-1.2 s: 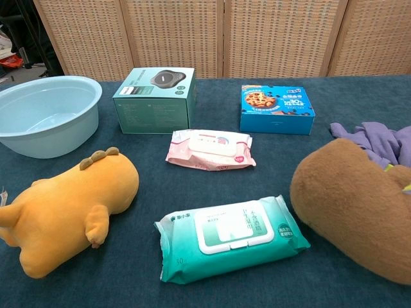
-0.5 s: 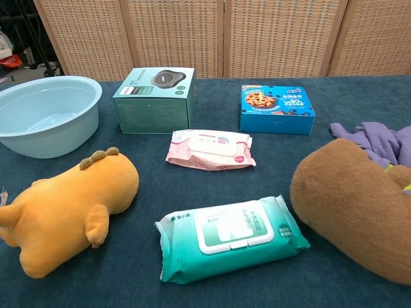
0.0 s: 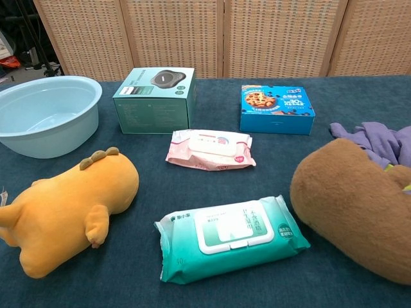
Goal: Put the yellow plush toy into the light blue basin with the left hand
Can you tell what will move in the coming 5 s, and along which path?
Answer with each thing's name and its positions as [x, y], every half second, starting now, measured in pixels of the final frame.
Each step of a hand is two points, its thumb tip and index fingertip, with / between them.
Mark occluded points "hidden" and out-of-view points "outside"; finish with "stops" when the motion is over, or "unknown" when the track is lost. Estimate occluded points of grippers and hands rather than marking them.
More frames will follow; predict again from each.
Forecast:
yellow plush toy: [68, 209] [68, 209] [68, 209] [68, 209] [67, 207] [65, 192] [69, 143] [43, 61] [17, 36] [27, 67] [44, 108]
left robot hand: outside outside [33, 164]/[54, 104] [79, 190]/[96, 131] [99, 203]/[106, 151] [97, 184]/[94, 144] [101, 131]/[93, 93] [72, 55]/[64, 18] [46, 35]/[37, 2] [38, 55]/[37, 11] [35, 81]/[42, 22]

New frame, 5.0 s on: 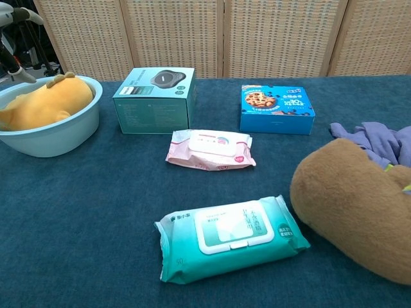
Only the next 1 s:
left robot hand: [35, 81]/[42, 22] [30, 83]/[38, 14] outside

